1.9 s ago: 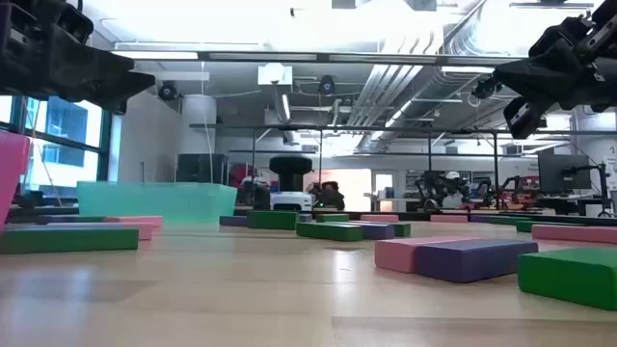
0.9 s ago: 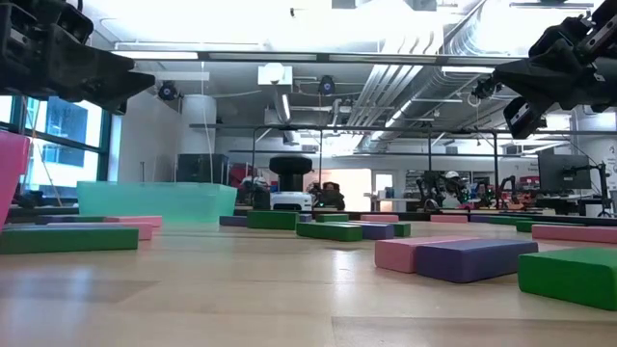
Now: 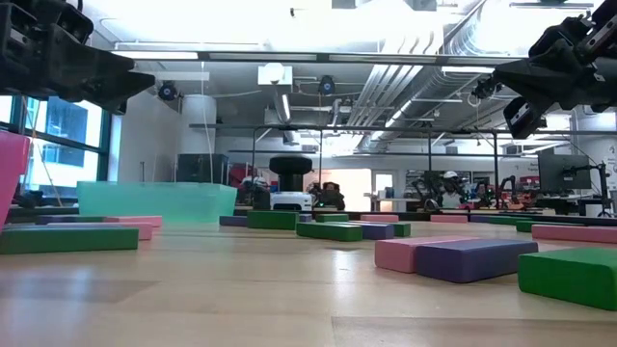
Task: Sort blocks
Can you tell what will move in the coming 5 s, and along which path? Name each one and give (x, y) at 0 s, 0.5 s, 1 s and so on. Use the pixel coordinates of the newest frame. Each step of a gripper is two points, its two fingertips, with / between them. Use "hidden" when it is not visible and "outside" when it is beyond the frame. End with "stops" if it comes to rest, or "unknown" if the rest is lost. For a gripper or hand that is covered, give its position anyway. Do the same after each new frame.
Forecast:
pink block: (580, 233) (580, 233) (580, 233) (580, 233) (584, 233) (599, 234) (615, 234) (609, 230) (602, 225) (582, 89) hidden
robot's left gripper: (155, 82)/(136, 68) (155, 72)/(137, 55) (154, 44)/(135, 23) (154, 45)/(135, 23) (154, 45)/(135, 24) (155, 47)/(135, 23) (155, 47)/(135, 23) (155, 47)/(135, 23) (154, 46)/(135, 22) (154, 46)/(135, 21) (154, 29)/outside
robot's right gripper: (494, 76)/(494, 76) (490, 76)/(490, 76) (480, 13)/(480, 13) (520, 176)/(521, 177) (549, 224)/(556, 223) (558, 246)/(559, 244) (557, 200)/(561, 200) outside outside (561, 87)/(559, 93) outside

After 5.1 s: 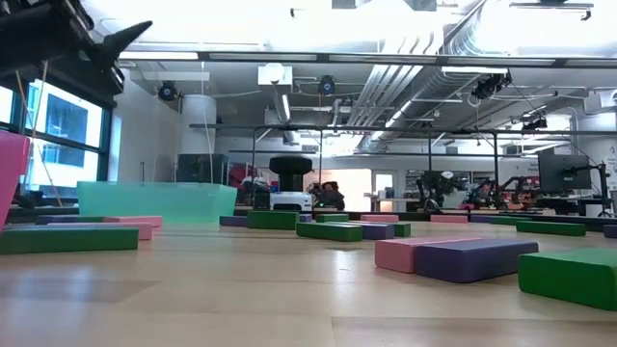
pink block: (428, 253) (428, 253) (428, 253) (428, 253) (428, 253) (428, 253) (428, 253) (428, 253) (424, 252) (414, 250) (413, 249)
purple block: (475, 259) (475, 259) (475, 259) (475, 259) (475, 259) (475, 259) (475, 259) (475, 259) (470, 258) (459, 255) (458, 255)
robot's left gripper: (153, 21)/outside (157, 31)/outside (192, 28)/outside (265, 21)/(260, 1) (379, 27)/outside (570, 163)/outside (523, 203)/(595, 223) (561, 214)/outside (539, 273)/outside (524, 267)/(597, 272) outside
robot's right gripper: outside outside outside/(531, 27) (450, 34)/(445, 67) (444, 46)/(437, 74) (444, 59)/(439, 82) (449, 62)/(444, 85) (449, 61)/(444, 85) (449, 59)/(444, 83) (451, 58)/(445, 83) (428, 5)/(421, 34)

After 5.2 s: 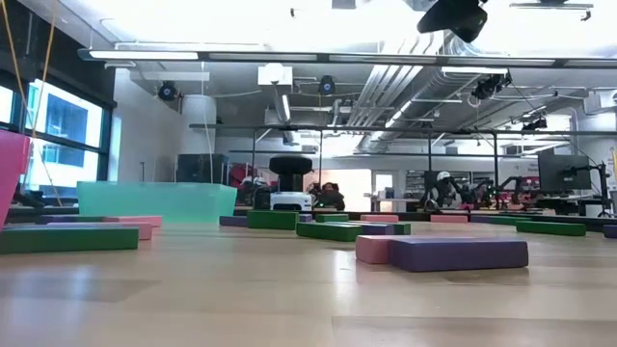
green block: (67, 240) (67, 240) (67, 240) (67, 240) (67, 240) (67, 240) (67, 240) (85, 241) (110, 238) (133, 234) (133, 234)
robot's left gripper: outside outside outside outside (138, 99)/(169, 84) outside/(26, 170) (73, 204)/(92, 192) (79, 244)/(63, 237) (127, 228)/(121, 232) (137, 196)/(134, 195) outside

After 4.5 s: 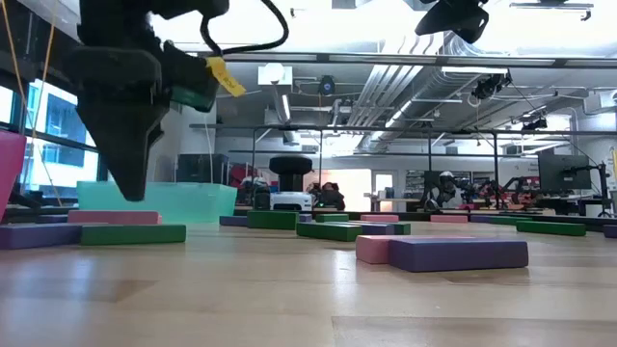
purple block: (48, 235) (48, 235) (48, 235) (48, 235) (48, 235) (59, 226) (101, 179) (171, 106) (167, 169) hidden hidden
pink block: (113, 223) (113, 223) (113, 223) (113, 223) (113, 223) (115, 223) (124, 222) stops
robot's left gripper: (137, 196)/(134, 195) outside outside outside (16, 205)/(47, 194) outside/(18, 258) (78, 168)/(82, 167) (148, 114)/(151, 115) (156, 177)/(163, 178) (148, 159)/(164, 157) (114, 104)/(132, 99)
robot's right gripper: (422, 3)/(416, 31) (422, 4)/(417, 31) (423, 4)/(417, 31) (423, 4)/(417, 31) (423, 4)/(417, 31) (422, 3)/(416, 30) (420, 4)/(415, 30) outside/(389, 17) (361, 17)/(370, 38) (357, 33)/(366, 50) (356, 32)/(361, 49)

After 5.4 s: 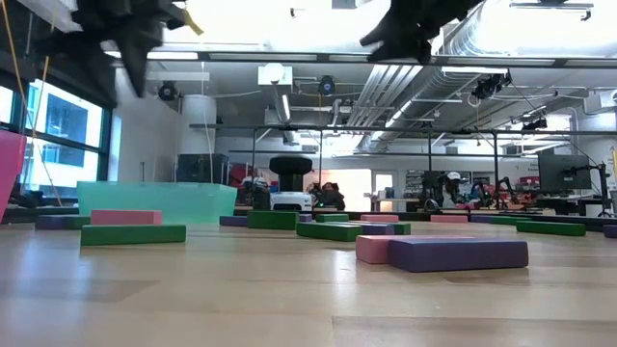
pink block: (380, 219) (380, 219) (380, 219) (380, 219) (381, 219) (383, 219) (388, 221) (373, 223) (373, 223) (373, 222) (390, 196)
robot's left gripper: (126, 106)/(147, 100) (324, 101)/(337, 81) (342, 56)/(347, 33) (294, 26)/(297, 5) (277, 40)/(281, 20) stops
robot's right gripper: (365, 49)/(369, 63) (459, 145)/(471, 150) (457, 180)/(474, 187) (374, 179)/(383, 183) (376, 211)/(372, 207) (380, 218)/(375, 216) (379, 218)/(376, 220) (364, 179)/(364, 180) (367, 199)/(369, 201) (371, 225)/(374, 227) (384, 224)/(385, 224)

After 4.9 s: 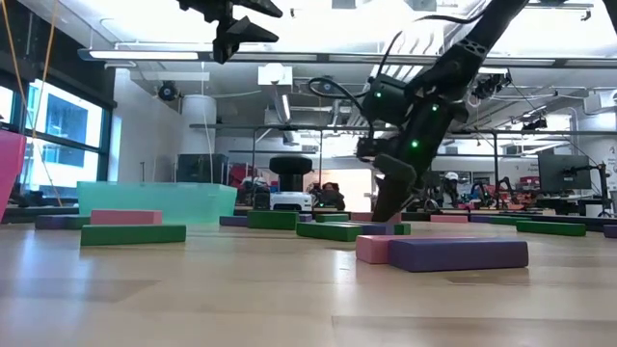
pink block: (375, 218) (448, 108) hidden hidden hidden hidden hidden hidden hidden hidden hidden
robot's left gripper: (277, 38)/(280, 17) (281, 32)/(283, 12) (286, 26)/(288, 9) stops
robot's right gripper: (380, 234)/(383, 234) (418, 99)/(419, 101) outside outside outside (496, 137)/(509, 140) (493, 196)/(510, 194) (507, 206)/(507, 206) (504, 222)/(504, 222) (493, 199)/(496, 197) (482, 216)/(492, 210)

